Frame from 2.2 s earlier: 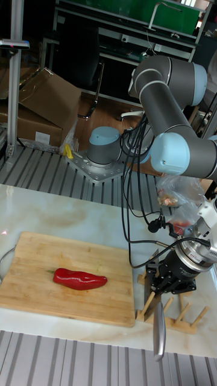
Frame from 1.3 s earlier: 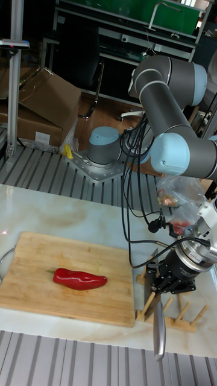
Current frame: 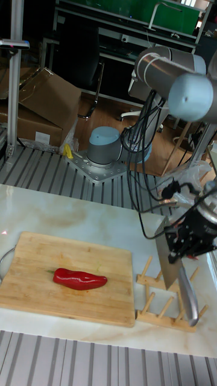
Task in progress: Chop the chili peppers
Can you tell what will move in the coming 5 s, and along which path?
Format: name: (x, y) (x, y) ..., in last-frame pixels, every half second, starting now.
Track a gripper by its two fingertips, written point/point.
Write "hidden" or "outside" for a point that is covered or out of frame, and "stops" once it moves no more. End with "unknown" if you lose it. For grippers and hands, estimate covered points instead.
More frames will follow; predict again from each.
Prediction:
steel cleaver: (175, 267) (168, 249) (150, 258) (142, 257) (133, 257) (124, 257) (124, 255) (121, 259) (117, 265) (115, 276) (113, 284)
black two-finger gripper: (170, 261)/(172, 262) (163, 244)/(164, 245) (146, 254)/(147, 255) (138, 254)/(140, 255) (129, 254)/(131, 255) (120, 254)/(122, 254) (120, 252)/(122, 253) (117, 255)/(119, 256) (113, 259)/(115, 259) (109, 269)/(112, 270) (107, 277)/(110, 278)

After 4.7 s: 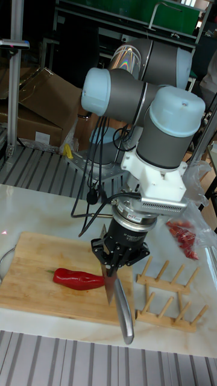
steel cleaver: (114, 283) (112, 286) (112, 287) (112, 289) (110, 290) (110, 291) (110, 291) stops
black two-finger gripper: (108, 275)/(111, 276) (106, 279)/(109, 279) (107, 280)/(109, 280) (106, 281)/(109, 281) (105, 282)/(108, 283) (105, 283)/(108, 283) (105, 284)/(107, 284) stops

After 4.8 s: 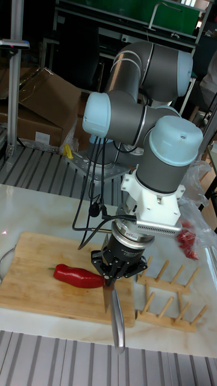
steel cleaver: (111, 293) (110, 291) (109, 289) (108, 290) (107, 292) (107, 295) (107, 297) (109, 298) (111, 300) (112, 298) (112, 293)
red chili pepper: (79, 277) (79, 278) (78, 279) (79, 279) (79, 278) (80, 277) (79, 277) (77, 277) (76, 277) stops
black two-finger gripper: (107, 285)/(110, 286) (105, 283)/(108, 284) (104, 281)/(107, 282) (103, 282)/(106, 282) (103, 284)/(106, 285) (103, 287)/(105, 287) (103, 289)/(106, 289) (105, 290)/(107, 291) (106, 291)/(109, 292) (107, 289)/(110, 290) (108, 284)/(110, 285)

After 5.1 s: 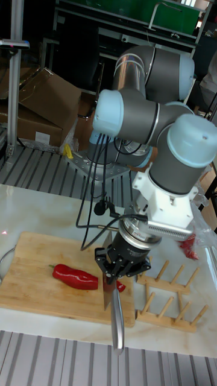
steel cleaver: (112, 292) (108, 293) (104, 294) (100, 294) (100, 296) (100, 294) (100, 291) (99, 291) (98, 291) stops
black two-finger gripper: (108, 283)/(111, 284) (104, 284)/(107, 285) (100, 285)/(103, 285) (96, 285)/(99, 286) (96, 286)/(99, 287) (96, 285)/(98, 286) (95, 282)/(98, 283) (95, 282)/(97, 283) stops

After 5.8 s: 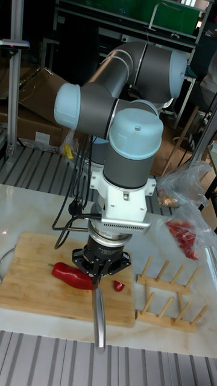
steel cleaver: (97, 292) (97, 292) (97, 293) (97, 297) (98, 300) (99, 303) (100, 304) (102, 306) (102, 305) (102, 303) (101, 305)
red chili pepper: (74, 276) (74, 276) (75, 276) (75, 278) (75, 279) (76, 280) (78, 281) (80, 281) (79, 281) stops
black two-finger gripper: (94, 284)/(96, 284) (94, 283)/(96, 284) (94, 285)/(97, 285) (94, 289)/(97, 289) (94, 293)/(97, 293) (95, 295)/(98, 295) (97, 297)/(100, 297) (99, 298)/(102, 299) (99, 297)/(101, 298) (98, 295)/(101, 296) (97, 297)/(100, 297)

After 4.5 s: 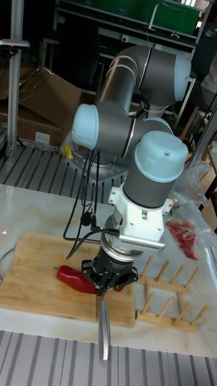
steel cleaver: (102, 303) (101, 305) (103, 306) (106, 306) (106, 307) (106, 304) (105, 300) (105, 298) (103, 299) (104, 297) (105, 294)
black two-finger gripper: (98, 295)/(101, 296) (97, 297)/(100, 297) (99, 297)/(102, 298) (102, 298)/(104, 298) (102, 298)/(105, 298) (102, 295)/(105, 296) (102, 292)/(104, 292) (101, 289)/(104, 290) (100, 291)/(102, 292) (100, 289)/(103, 290) (101, 286)/(104, 287)

